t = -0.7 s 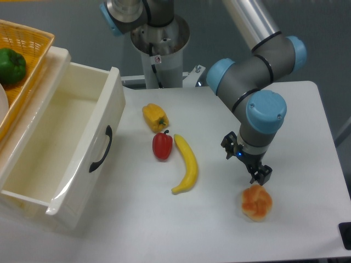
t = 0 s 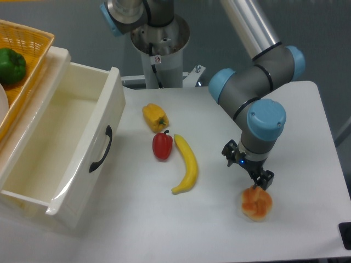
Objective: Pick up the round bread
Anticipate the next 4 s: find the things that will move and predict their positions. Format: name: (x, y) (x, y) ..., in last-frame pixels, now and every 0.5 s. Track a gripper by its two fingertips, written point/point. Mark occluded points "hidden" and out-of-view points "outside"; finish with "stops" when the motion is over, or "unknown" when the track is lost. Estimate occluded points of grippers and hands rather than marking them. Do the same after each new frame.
round orange-brown bread: (257, 203) (257, 203) (257, 203) (257, 203) (255, 203) (254, 203) (257, 201) (262, 195) (267, 191)
gripper: (254, 185)/(231, 165) (264, 192)/(238, 174) (273, 200)/(247, 182) (272, 198)/(247, 181) (265, 196)/(249, 185) (257, 191)/(257, 191) (262, 192)/(262, 192) (267, 182)/(267, 182) (271, 177)/(271, 177)

